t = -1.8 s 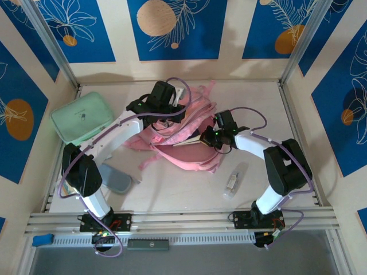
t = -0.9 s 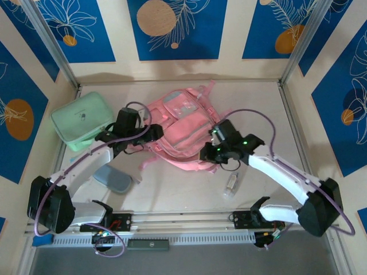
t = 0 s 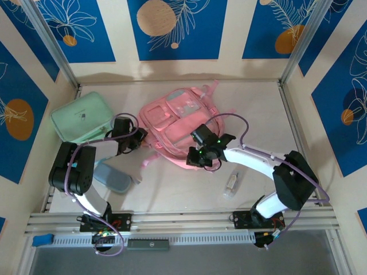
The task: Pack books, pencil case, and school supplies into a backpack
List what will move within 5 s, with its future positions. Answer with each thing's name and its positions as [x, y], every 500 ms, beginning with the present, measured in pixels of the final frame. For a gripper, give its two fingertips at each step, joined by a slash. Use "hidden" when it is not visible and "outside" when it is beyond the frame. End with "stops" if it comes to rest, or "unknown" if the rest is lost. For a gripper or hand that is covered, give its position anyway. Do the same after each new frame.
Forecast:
pink backpack: [181, 126] [183, 123] [185, 120] [191, 120] [191, 120] [192, 120] [192, 120] [191, 120] [192, 121] [197, 122] [200, 123]
left gripper: [145, 138]/[143, 143] [152, 140]/[149, 144] [159, 143]/[156, 146] [165, 146]/[163, 149] [166, 147]/[164, 150] [166, 147]/[165, 150] [166, 147]/[165, 150] [165, 143]/[163, 147] [162, 139]/[160, 143] [162, 131]/[157, 140] [165, 129]/[158, 139]
right gripper: [188, 156]/[188, 160] [201, 142]/[202, 146] [205, 136]/[208, 140] [182, 155]/[183, 162] [178, 153]/[178, 161] [174, 152]/[175, 157] [175, 152]/[176, 155] [183, 153]/[184, 157] [199, 155]/[200, 159] [200, 158]/[200, 162] [197, 160]/[197, 163]

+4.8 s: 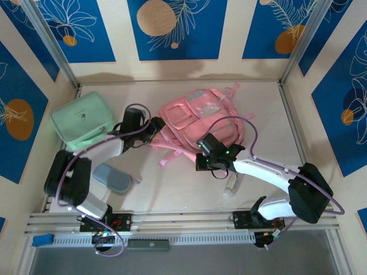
pink backpack: [200, 123] [199, 123] [198, 123] [197, 123] [194, 123] [193, 124] stops
left gripper: [162, 126]/[155, 138] [168, 132]/[162, 141] [174, 139]/[170, 144] [176, 142]/[174, 144] [167, 133]/[163, 138] [169, 133]/[159, 147] [182, 143]/[174, 156] [178, 146]/[172, 154] [173, 147]/[169, 152] [163, 136]/[158, 144] [154, 126]/[147, 137]
right gripper: [197, 160]/[197, 163] [197, 159]/[197, 163] [197, 159]/[197, 162] [197, 158]/[197, 161] [198, 157]/[198, 161] [193, 156]/[193, 159] [192, 157]/[192, 160] [194, 156]/[194, 159] [195, 154]/[195, 158] stops

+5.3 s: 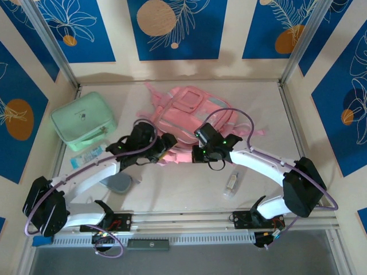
pink backpack: [190, 124] [190, 124] [190, 124] [189, 125] [186, 127] [184, 128] [182, 129] [181, 129] [180, 129] [180, 128] [182, 123]
left gripper: [174, 142]/[162, 158] [181, 149]/[170, 167] [182, 153]/[176, 163] [171, 156]/[169, 160] [163, 154]/[159, 160] [155, 151]/[149, 160] [154, 151]/[148, 160] [163, 154]/[159, 162] [172, 157]/[170, 163] [176, 157]/[174, 161] [171, 145]/[170, 149]
right gripper: [193, 152]/[193, 156] [192, 154]/[192, 157] [191, 156]/[191, 160] [190, 156]/[190, 159] [192, 156]/[193, 160] [194, 156]/[195, 161] [196, 154]/[198, 160] [198, 150]/[203, 156] [200, 145]/[208, 152] [202, 142]/[208, 147] [204, 139]/[206, 142]

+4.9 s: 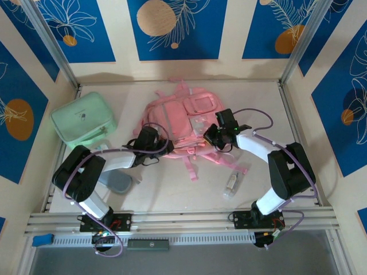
left gripper: [171, 146]/[170, 150] [169, 139]/[166, 147] [185, 143]/[183, 149] [198, 146]/[196, 151] [197, 146]/[196, 150] [191, 148]/[190, 151] [186, 148]/[185, 152] [182, 146]/[181, 151] [187, 144]/[185, 151] stops

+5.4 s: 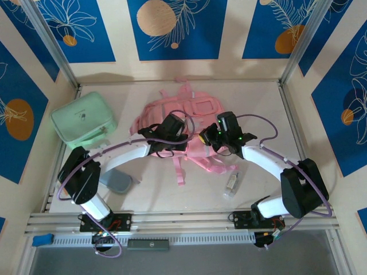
left gripper: [186, 143]/[184, 148] [178, 148]/[177, 152] [179, 149]/[178, 152] [176, 148]/[175, 152] [177, 151]/[176, 154] [180, 153]/[179, 156] [181, 153]/[179, 156] [181, 153]/[180, 156] [176, 153]/[175, 156] [173, 153]/[172, 156] [172, 153]/[171, 156]
right gripper: [199, 136]/[201, 140] [200, 137]/[202, 141] [200, 138]/[202, 141] [201, 136]/[203, 140] [203, 126]/[205, 129] [200, 124]/[203, 127] [196, 131]/[198, 134] [192, 138]/[194, 141] [192, 138]/[198, 146] [188, 141]/[197, 151] [187, 145]/[193, 151]

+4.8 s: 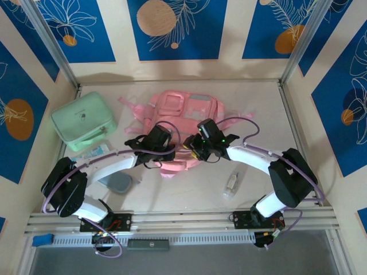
left gripper: [173, 152]/[172, 156] [170, 154]/[169, 157] [169, 156]/[168, 160] [170, 156]/[169, 159] [170, 155]/[169, 159] [164, 145]/[163, 148] [157, 145]/[156, 149] [151, 149]/[150, 154] [141, 153]/[139, 159] [123, 157]/[121, 165] [112, 159]/[110, 168]
right gripper: [183, 146]/[192, 155] [193, 144]/[196, 147] [205, 136]/[208, 140] [186, 146]/[194, 155] [185, 148]/[189, 152] [193, 143]/[196, 146] [183, 151]/[186, 155] [169, 163]/[172, 169] [146, 182]/[150, 189] [124, 193]/[128, 201] [116, 193]/[120, 200]

